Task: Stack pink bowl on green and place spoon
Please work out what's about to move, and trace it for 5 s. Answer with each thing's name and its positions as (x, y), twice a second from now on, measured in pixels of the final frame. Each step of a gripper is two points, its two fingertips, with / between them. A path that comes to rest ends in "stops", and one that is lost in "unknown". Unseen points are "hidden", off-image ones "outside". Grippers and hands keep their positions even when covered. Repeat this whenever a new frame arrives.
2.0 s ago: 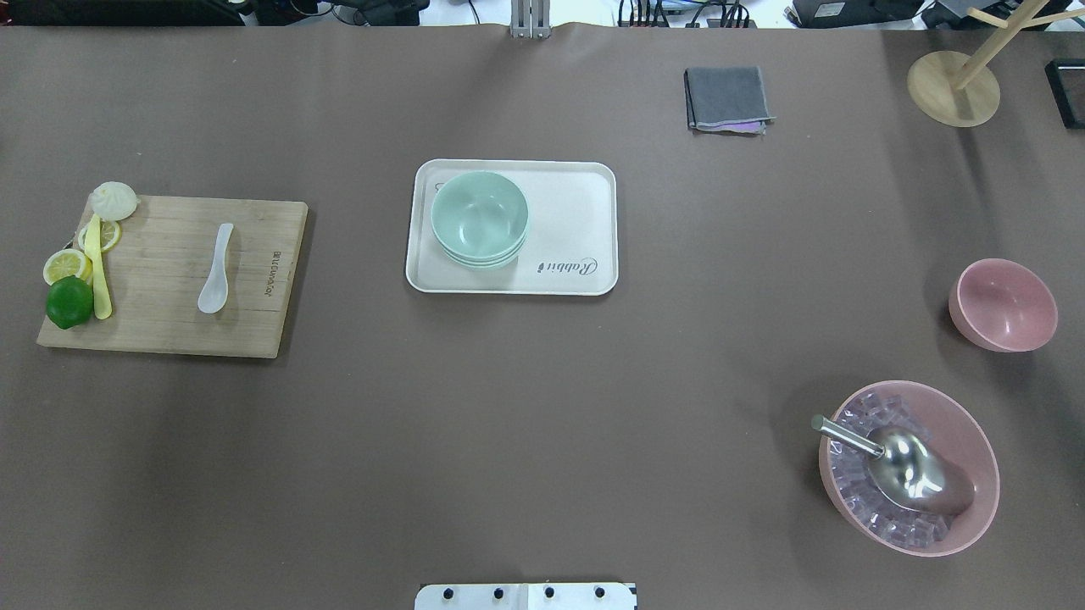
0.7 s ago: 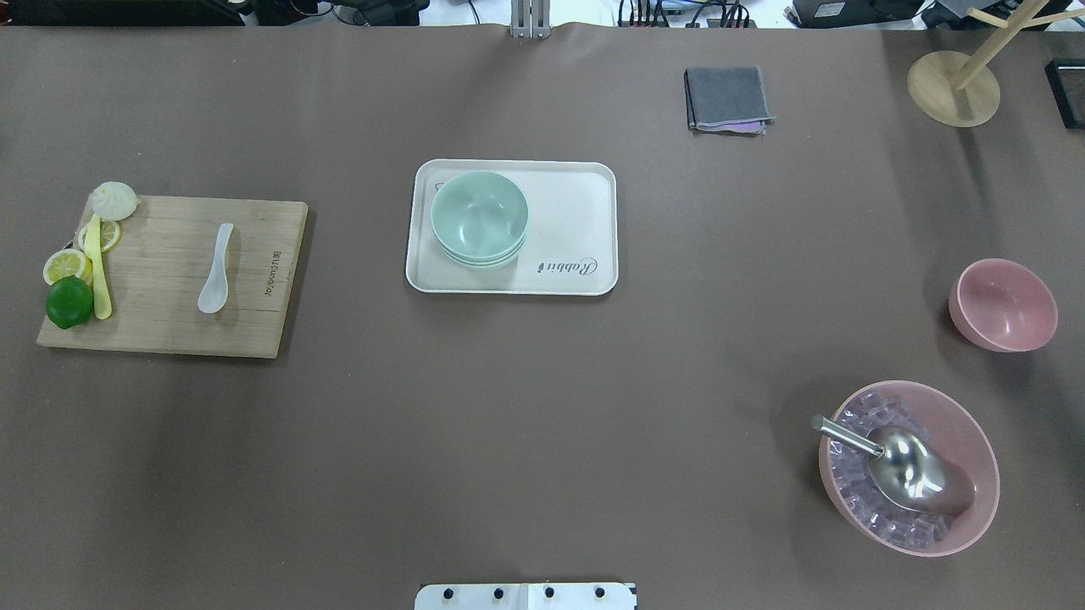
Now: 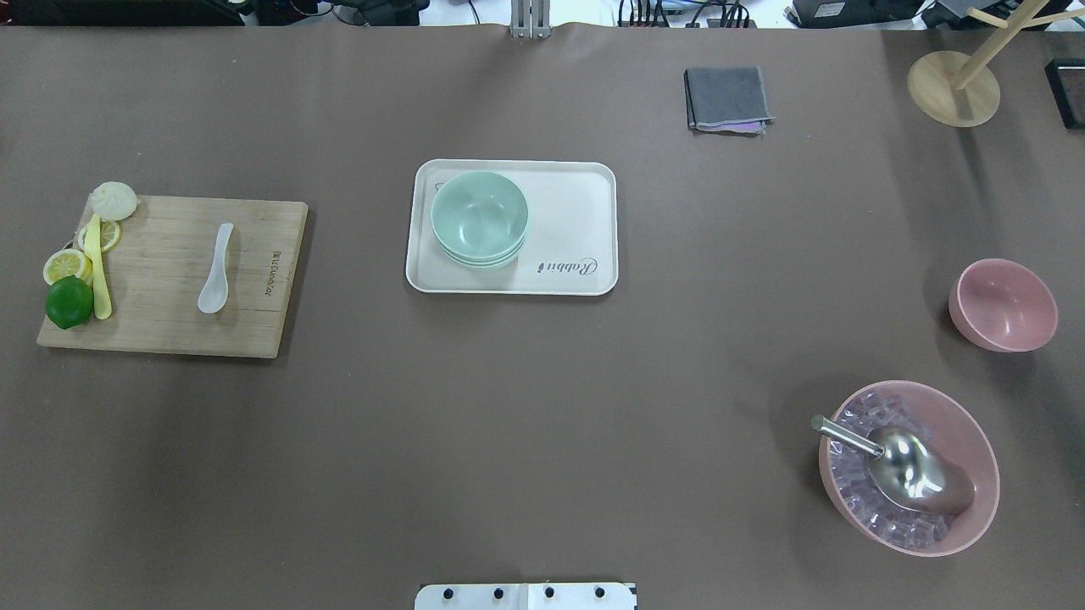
small pink bowl: (1004, 305) (1004, 305) (1004, 305) (1004, 305) (1004, 305) (1004, 305) (1004, 305) (1004, 305) (1004, 305) (1001, 303) (987, 291)
robot's right gripper: outside outside outside outside outside outside (1055, 163)/outside (1022, 196)/(1081, 201) (1019, 252)/(1074, 254) (999, 276)/(1049, 276) (1007, 280)/(1024, 280)

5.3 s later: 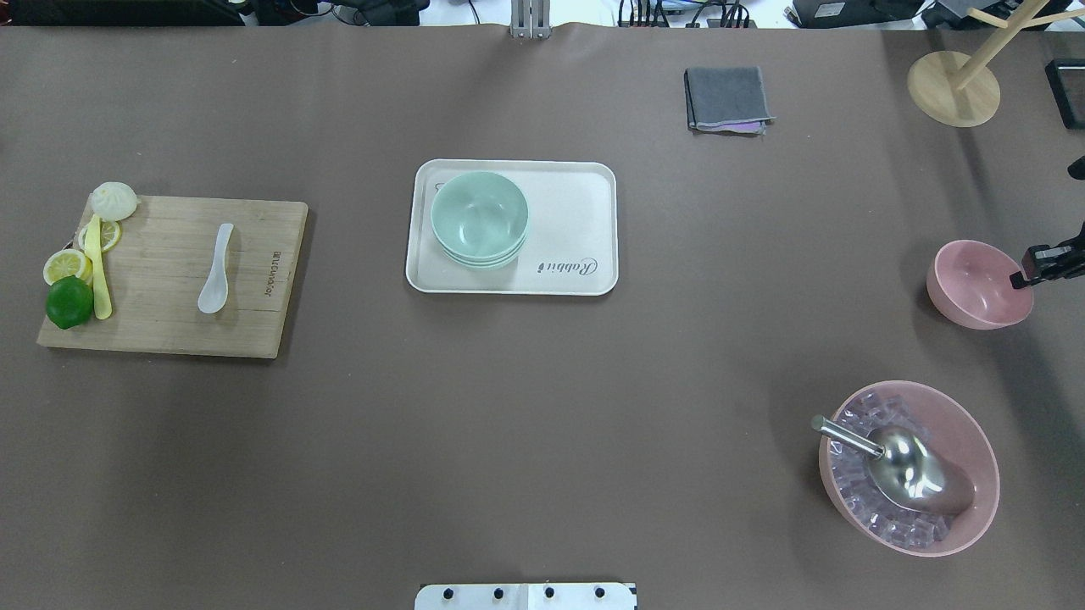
small pink bowl: (980, 285) (955, 241) (910, 163) (843, 132) (768, 120) (718, 114) (697, 115) (677, 116) (664, 119) stops
robot's left gripper: outside outside outside (71, 127)/(136, 125) (152, 182)/(213, 182) (181, 209)/(238, 210) (191, 218)/(243, 220) (194, 228)/(237, 229) (200, 235)/(232, 236) (207, 241)/(236, 242) (215, 245)/(236, 246)
robot's right gripper: (1014, 281)/(1017, 281) (994, 245)/(996, 245) (946, 169)/(949, 170) (888, 134)/(891, 135) (795, 135)/(797, 136) (760, 132)/(762, 134) (732, 133)/(735, 134) (713, 140)/(715, 142) (706, 141)/(708, 142) stops

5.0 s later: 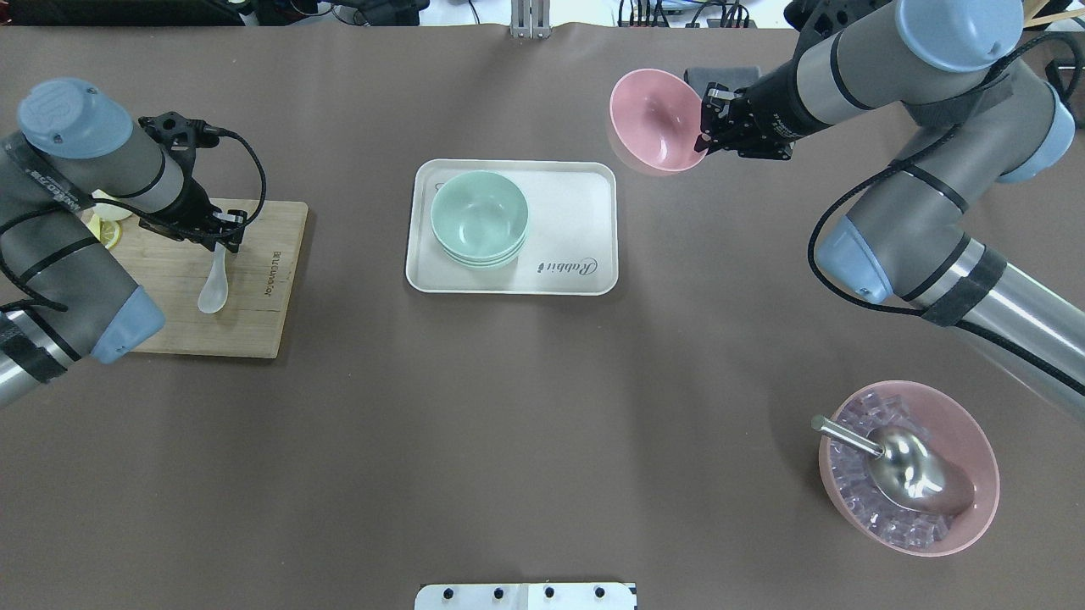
small pink bowl: (658, 122) (651, 118) (620, 119) (572, 122) (523, 132) (489, 154) (473, 175) (474, 184) (477, 190) (478, 196) (478, 203)
white ceramic spoon: (215, 274) (209, 274) (203, 266) (196, 252) (195, 251) (195, 250) (195, 250) (195, 250) (195, 249) (243, 233) (305, 213)
robot's left gripper: (215, 245)/(236, 246) (218, 245)/(229, 245) (209, 224)/(221, 225) (205, 213)/(218, 213) (205, 211)/(217, 211) (206, 211)/(218, 211) (205, 211)/(217, 211) (205, 211)/(217, 211) (206, 211)/(218, 211) (205, 211)/(218, 211) (220, 202)/(232, 201)
robot's right gripper: (699, 145)/(702, 146) (694, 144)/(697, 146) (680, 143)/(683, 145) (620, 146)/(623, 148) (557, 162)/(560, 164) (528, 181)/(531, 183) (517, 201)/(519, 203) (520, 213)/(523, 215) (521, 219)/(523, 221) (519, 215)/(534, 227) (519, 181)/(565, 220)

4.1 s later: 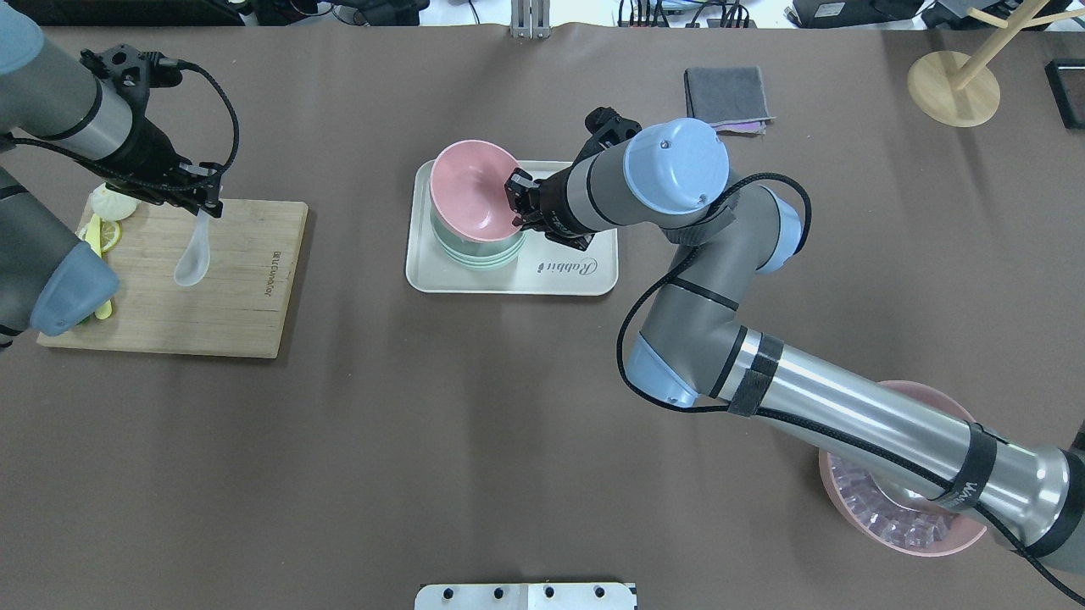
white ceramic spoon: (195, 249) (257, 228) (320, 208) (382, 187) (416, 188) (446, 192) (476, 196) stops
robot's left gripper: (206, 211)/(218, 211) (205, 211)/(218, 211) (239, 189)/(251, 189) (370, 145)/(382, 143) (462, 138)/(473, 136) (483, 157)/(494, 156) (395, 139)/(445, 133) (105, 105)/(170, 120) outside outside outside
robot's right gripper: (521, 219)/(523, 221) (519, 214)/(540, 230) (525, 168)/(574, 210) (584, 139)/(635, 174) (613, 129)/(663, 164) (615, 131)/(665, 166) (642, 116)/(694, 152) (762, 118)/(827, 138) (931, 154)/(1002, 154) (1038, 180)/outside (1081, 205)/outside

